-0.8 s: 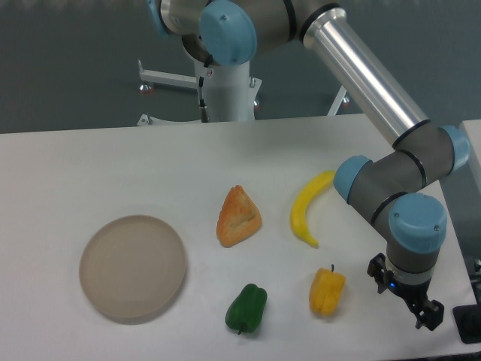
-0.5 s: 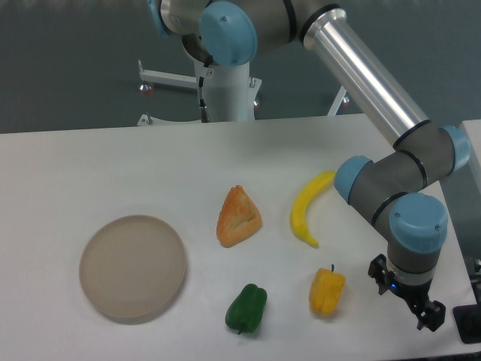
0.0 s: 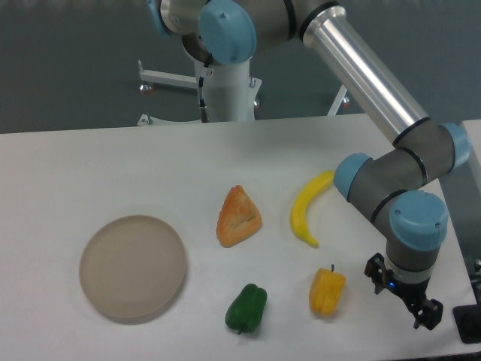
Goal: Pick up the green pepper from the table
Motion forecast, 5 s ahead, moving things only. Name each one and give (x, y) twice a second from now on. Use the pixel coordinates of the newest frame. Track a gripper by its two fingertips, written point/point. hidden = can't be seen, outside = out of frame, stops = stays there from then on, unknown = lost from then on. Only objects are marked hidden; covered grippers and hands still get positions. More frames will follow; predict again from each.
green pepper: (247, 308) (247, 308) (247, 308) (247, 308) (247, 308) (247, 308) (247, 308) (250, 310) (258, 310) (297, 289) (335, 268)
gripper: (416, 319)/(380, 287) (414, 312)/(373, 285) (386, 307)/(340, 291) (326, 293)/(282, 277) (274, 303)/(233, 286) (275, 307)/(234, 291) (272, 308)/(233, 292) (259, 307)/(244, 301) (264, 308)/(251, 303) (315, 285)/(301, 279) (349, 263)/(335, 256)

